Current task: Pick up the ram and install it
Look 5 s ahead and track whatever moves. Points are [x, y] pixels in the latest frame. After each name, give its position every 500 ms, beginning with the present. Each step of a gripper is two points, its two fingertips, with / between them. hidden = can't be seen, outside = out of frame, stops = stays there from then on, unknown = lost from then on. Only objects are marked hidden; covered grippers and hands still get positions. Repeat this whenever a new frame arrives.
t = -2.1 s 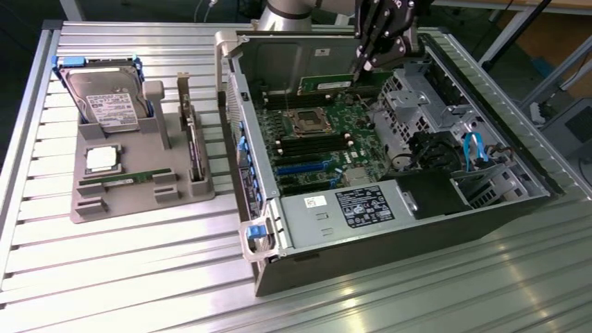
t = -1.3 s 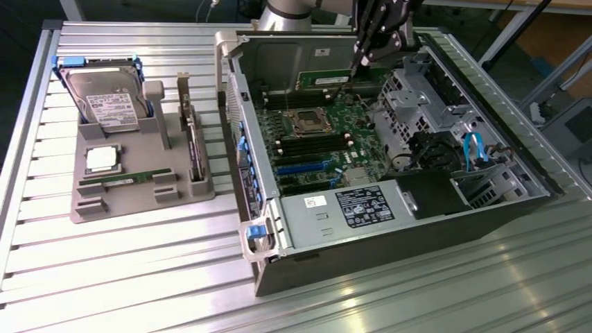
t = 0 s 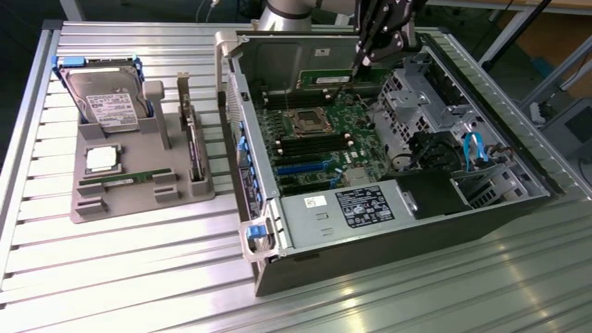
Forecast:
green RAM stick: [342, 79] [341, 75] [339, 71] [336, 66] [333, 68] [331, 73] [330, 79] [329, 80] [329, 80] [329, 80] [328, 85]
black gripper: [352, 79]/[352, 75] [350, 75]/[349, 71] [348, 71]/[347, 67] [345, 66]/[344, 62] [343, 68]/[342, 65] [341, 73]/[340, 70] [339, 79]/[338, 75] [339, 80]/[338, 76] stops

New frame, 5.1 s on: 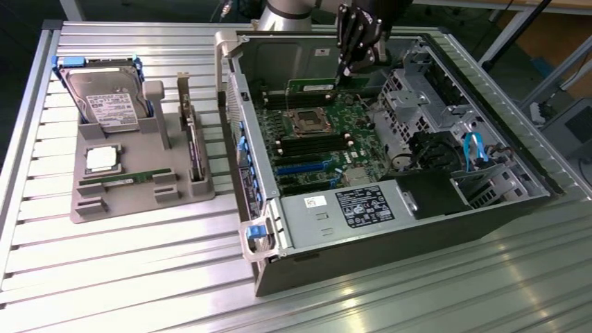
green RAM stick: [327, 86] [326, 89] [325, 92] [324, 95] [323, 99] [321, 105] [320, 109] [319, 113] [318, 116] [317, 120] [321, 120]
black gripper: [337, 85]/[336, 81] [335, 88]/[334, 85] [334, 91]/[333, 87] [333, 94]/[332, 91] [332, 98]/[331, 94] [330, 104]/[329, 100] [329, 109]/[328, 105] [328, 112]/[327, 108] [327, 115]/[326, 112] [327, 119]/[326, 116] [330, 119]/[329, 115]

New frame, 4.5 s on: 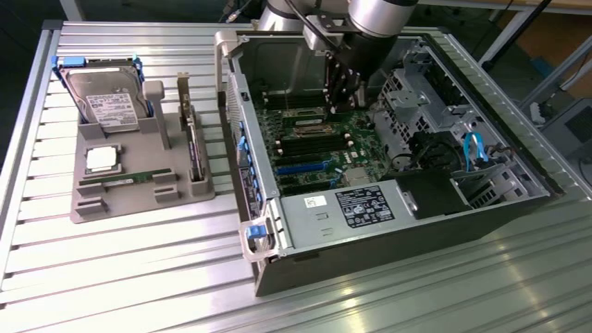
green RAM stick: [317, 120] [321, 120] [325, 119] [325, 120] [324, 121] [323, 123] [322, 125] [321, 128] [320, 132] stops
black gripper: [327, 119]/[326, 116] [330, 119]/[329, 115] [334, 118]/[333, 115] [334, 119]/[333, 115] [333, 120]/[332, 117] [332, 122]/[331, 118] [332, 124]/[331, 120] [330, 127]/[330, 123] [329, 131]/[328, 128] stops

